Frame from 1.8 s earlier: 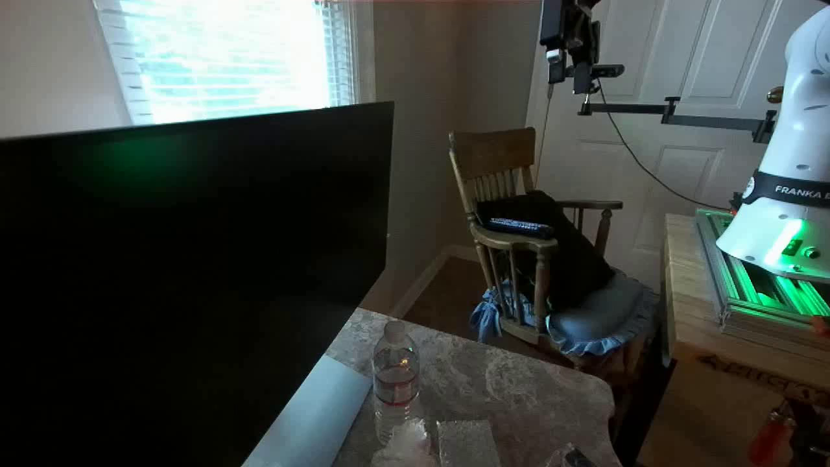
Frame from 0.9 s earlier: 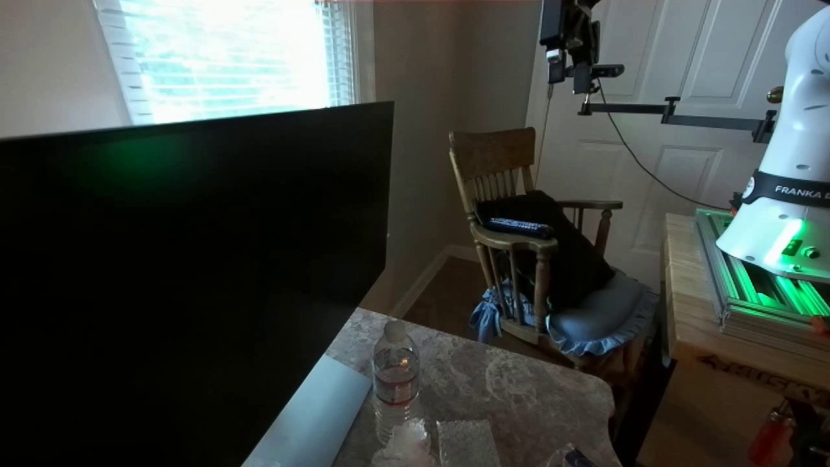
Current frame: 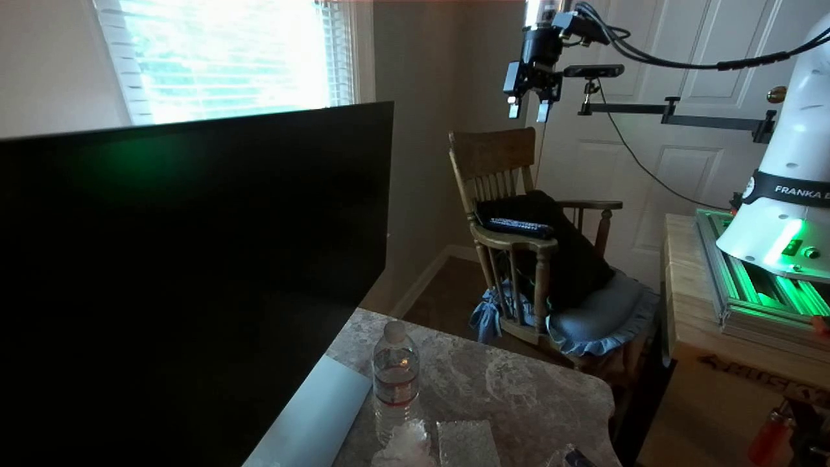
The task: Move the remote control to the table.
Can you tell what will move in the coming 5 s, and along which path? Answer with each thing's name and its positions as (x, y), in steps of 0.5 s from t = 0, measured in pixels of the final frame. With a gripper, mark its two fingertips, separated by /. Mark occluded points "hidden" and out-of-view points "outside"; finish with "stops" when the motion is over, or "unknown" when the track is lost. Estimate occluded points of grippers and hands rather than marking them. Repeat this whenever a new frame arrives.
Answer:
gripper: (541, 122)/(515, 119) (529, 155)/(503, 154) (524, 174)/(499, 176) (525, 180)/(500, 181) (522, 193)/(497, 196) (522, 209)/(498, 214) (522, 218)/(497, 224) (524, 224)/(500, 229) (524, 224)/(500, 230) (519, 230)/(504, 234) (517, 230)/(504, 234)

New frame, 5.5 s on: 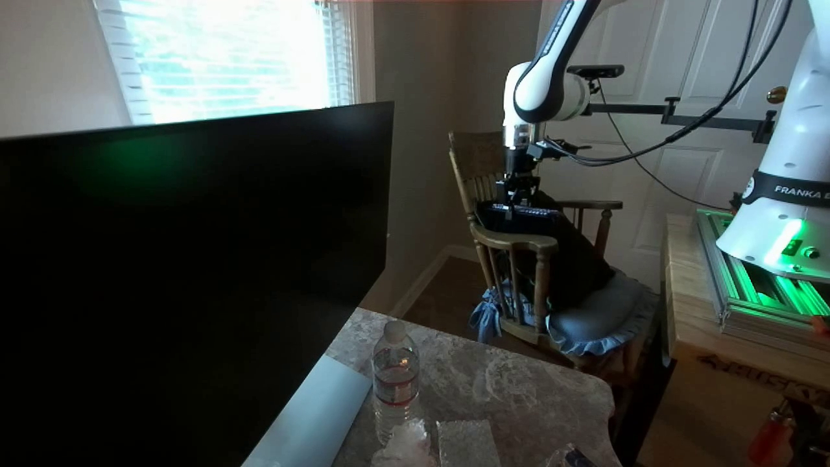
black remote control: (524, 213) (539, 217) (540, 230) (541, 234) (528, 251) (498, 285) (470, 317) (461, 337) (468, 348) (470, 355) (465, 358)
gripper: (523, 217)/(511, 220) (534, 220)/(527, 224) (530, 234)/(530, 241) (530, 238)/(531, 245) (519, 251)/(521, 259) (489, 284)/(492, 298) (459, 318)/(460, 335) (451, 334)/(449, 353) (461, 344)/(458, 363) (463, 352)/(460, 370) (457, 353)/(452, 371)

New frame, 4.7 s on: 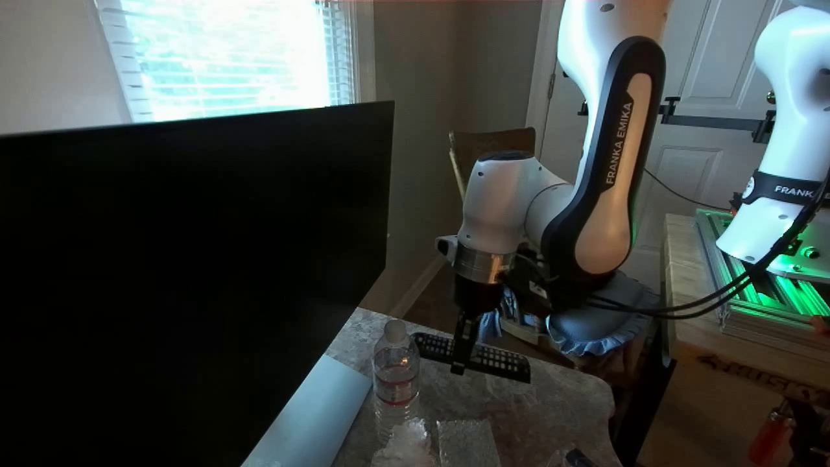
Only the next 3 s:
black remote control: (471, 357) (463, 359) (463, 372) stops
gripper: (461, 353)/(458, 371) (455, 353)/(450, 371) (455, 344)/(447, 374) (466, 318)/(457, 348) (499, 294)/(493, 327) (512, 266)/(506, 295) (515, 247)/(504, 270)

